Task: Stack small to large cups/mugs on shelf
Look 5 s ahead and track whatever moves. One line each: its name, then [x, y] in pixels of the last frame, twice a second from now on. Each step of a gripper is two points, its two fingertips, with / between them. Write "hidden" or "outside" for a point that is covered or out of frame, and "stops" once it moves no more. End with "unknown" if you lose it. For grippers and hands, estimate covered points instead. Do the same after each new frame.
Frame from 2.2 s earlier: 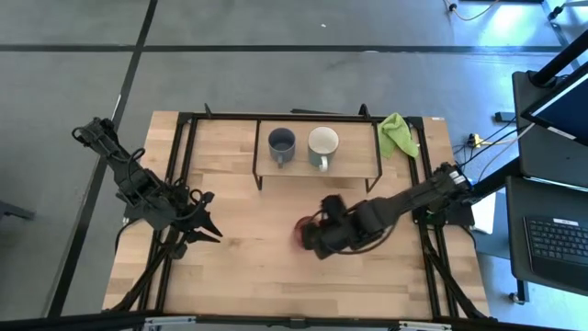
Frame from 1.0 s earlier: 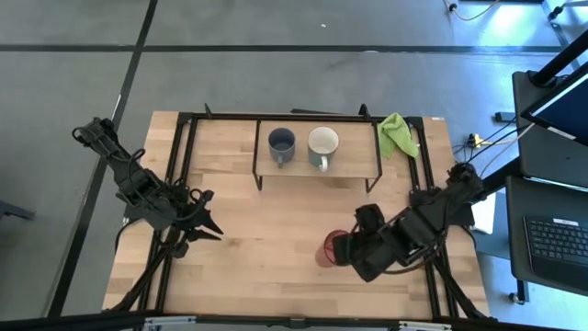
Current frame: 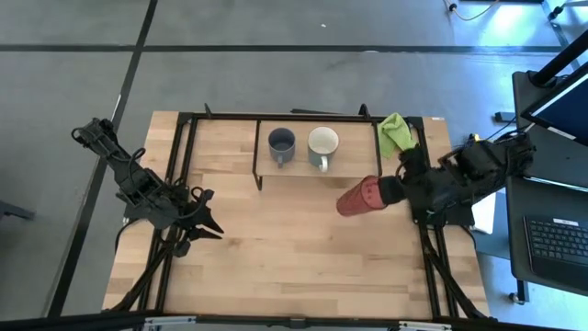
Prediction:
red translucent cup: [362, 197] [366, 174] [370, 152] [369, 149] [365, 149] stops
robot's right gripper: [385, 191]/[385, 191] [395, 151]/[395, 151] [394, 141]/[394, 141] [389, 143]/[390, 143] [384, 143]/[384, 143] stops

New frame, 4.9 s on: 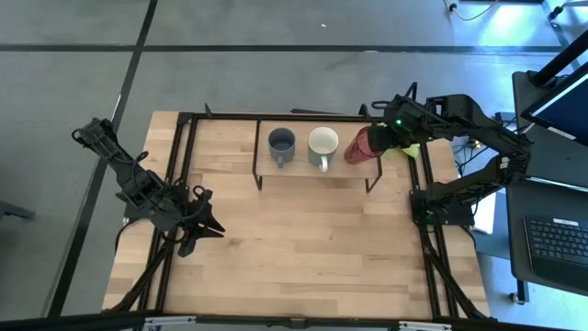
robot's left gripper: [225, 232]/[224, 236] [225, 232]/[224, 236] [225, 232]/[224, 236] [225, 232]/[224, 236] [225, 232]/[224, 236] [225, 232]/[224, 236] [225, 232]/[224, 236] [225, 232]/[224, 236] [225, 231]/[224, 235] [226, 239]/[223, 243] [211, 218]/[208, 222]
robot's right gripper: [382, 140]/[384, 140] [380, 140]/[382, 140] [379, 141]/[380, 141] [379, 142]/[380, 142] [379, 142]/[380, 142] [378, 143]/[379, 143] [375, 141]/[380, 140] [372, 137]/[378, 136] [384, 103]/[387, 101] [420, 114]/[417, 107] [420, 150]/[416, 142]

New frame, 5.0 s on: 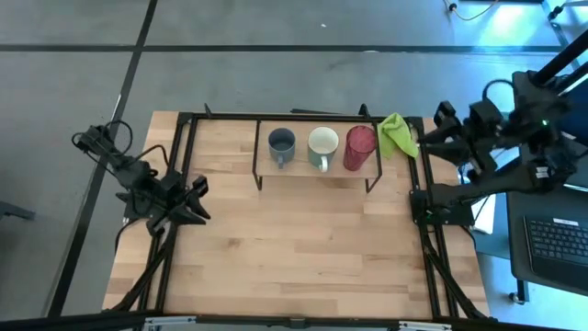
robot's left gripper: [211, 218]/[208, 222] [191, 209]/[187, 212] [206, 212]/[203, 215] [223, 215]/[221, 219] [227, 221]/[226, 224] stops
robot's right gripper: [420, 150]/[416, 142] [422, 175]/[417, 167] [407, 190]/[403, 182] [401, 207]/[397, 200] [378, 221]/[374, 216] stops

